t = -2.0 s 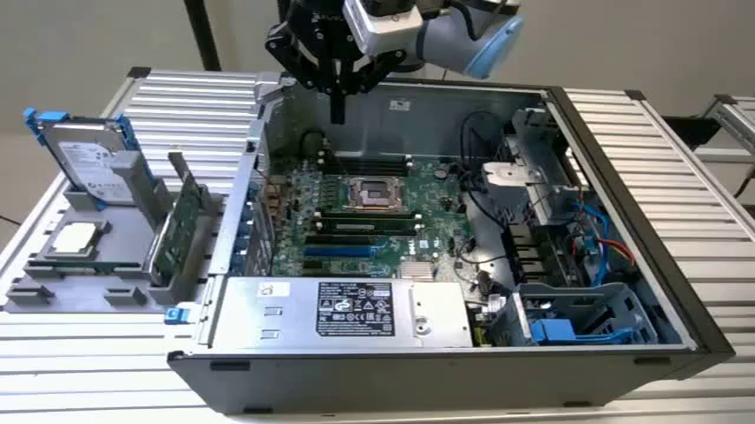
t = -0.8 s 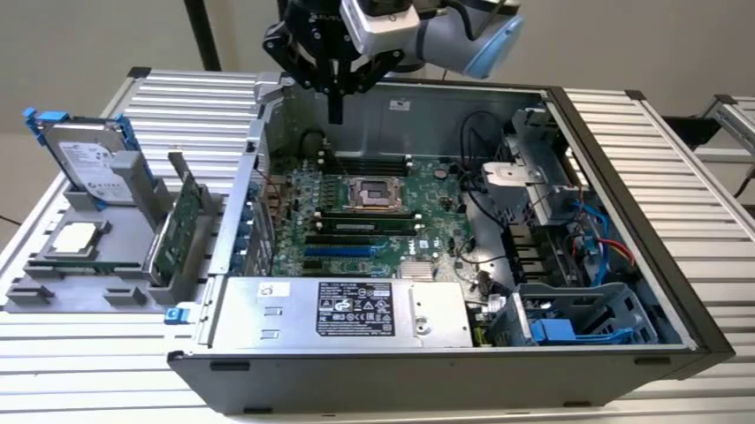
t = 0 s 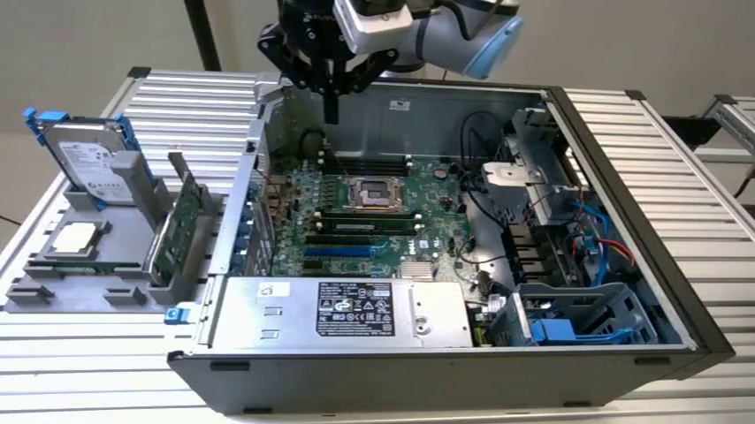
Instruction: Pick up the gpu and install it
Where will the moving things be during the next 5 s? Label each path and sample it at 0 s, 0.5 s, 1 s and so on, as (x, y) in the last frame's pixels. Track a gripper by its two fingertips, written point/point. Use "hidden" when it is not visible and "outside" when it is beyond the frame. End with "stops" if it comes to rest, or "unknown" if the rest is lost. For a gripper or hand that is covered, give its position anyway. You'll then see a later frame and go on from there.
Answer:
gripper: (336, 120)/(336, 120) (333, 120)/(333, 120) (330, 120)/(330, 120) (327, 120)/(327, 120) (325, 120)/(325, 120) (322, 120)/(322, 120) (320, 120)/(320, 120) (317, 120)/(317, 120) (315, 120)/(315, 120) stops

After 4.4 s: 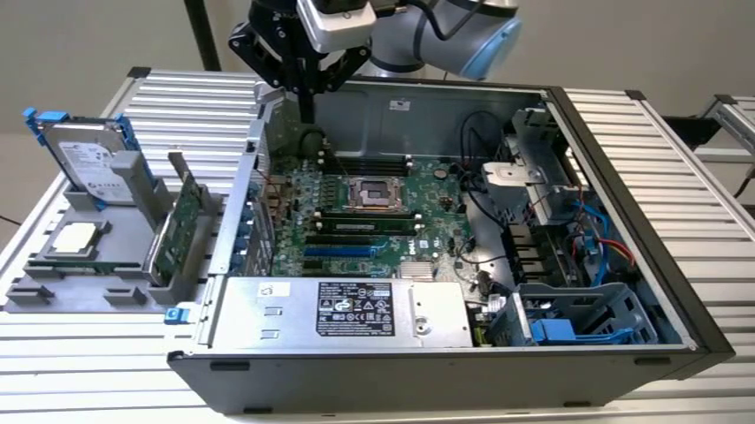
gripper: (313, 119)/(313, 119) (311, 119)/(311, 119) (308, 119)/(308, 119) (305, 119)/(305, 119) (302, 119)/(302, 119) (298, 119)/(298, 119) (294, 119)/(294, 119) (290, 119)/(290, 119) (286, 119)/(286, 119) (283, 119)/(283, 119) (278, 119)/(278, 119)

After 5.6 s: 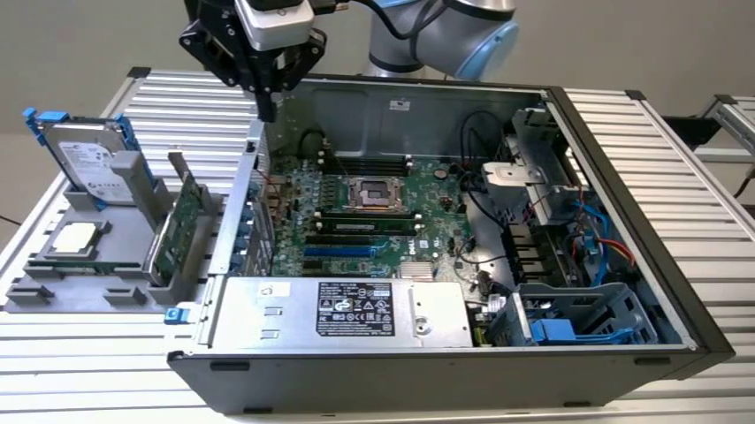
gripper: (275, 118)/(275, 118) (273, 118)/(272, 118) (271, 118)/(271, 118) (269, 118)/(269, 118) (267, 118)/(267, 118) (265, 118)/(265, 118) (263, 118)/(263, 118) (261, 118)/(261, 118) (258, 118)/(258, 118) (252, 118)/(252, 118) (244, 118)/(244, 118)

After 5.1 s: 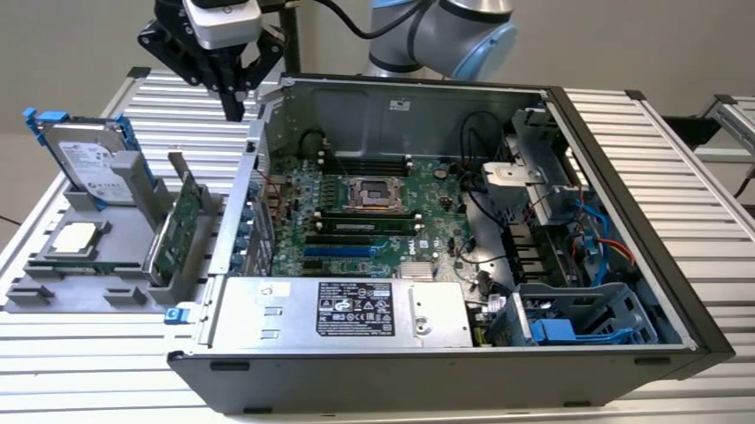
gripper: (242, 118)/(242, 118) (234, 118)/(234, 118) (227, 117)/(227, 117) (220, 117)/(220, 117) (213, 117)/(213, 117) (205, 118)/(205, 118) (199, 121)/(199, 121) (194, 126)/(194, 126) (187, 130)/(187, 130) (179, 132)/(179, 132) (169, 135)/(169, 135)

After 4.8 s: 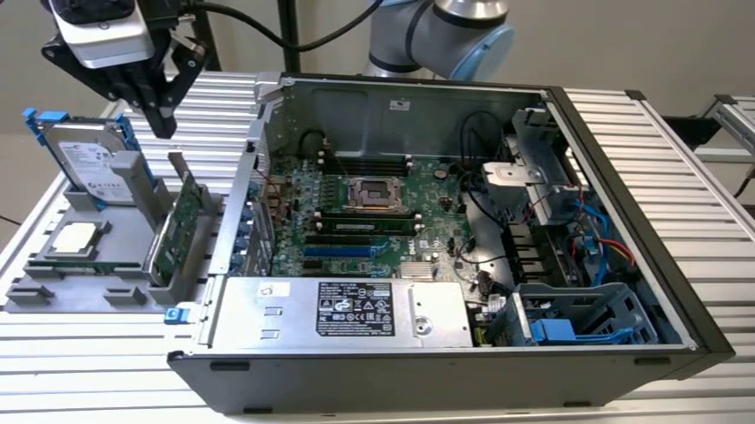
gripper: (173, 133)/(173, 133) (163, 137)/(163, 137) (155, 139)/(155, 139) (147, 140)/(147, 140) (140, 140)/(140, 140) (133, 140)/(133, 140) (128, 141)/(128, 141) (125, 142)/(125, 142) (122, 144)/(122, 144) stops

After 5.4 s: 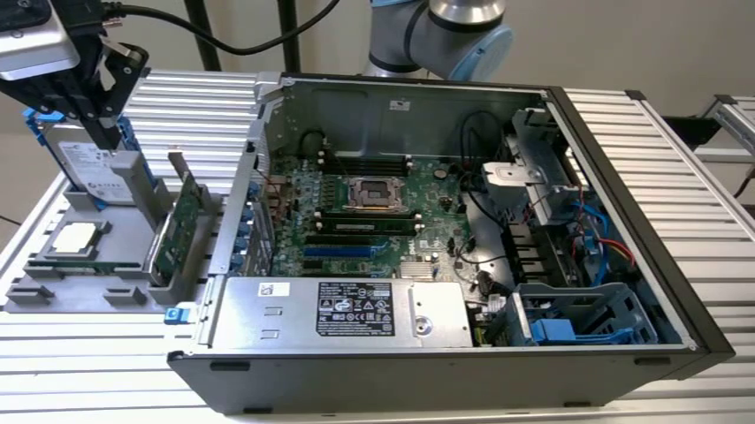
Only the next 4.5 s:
gripper: (117, 144)/(117, 144) (117, 144)/(117, 144) (158, 133)/(61, 134) (158, 133)/(61, 134) (159, 135)/(62, 136) (161, 138)/(66, 139) (165, 142)/(70, 142) (165, 142)/(70, 143) (166, 144)/(72, 144) (169, 147)/(76, 148)

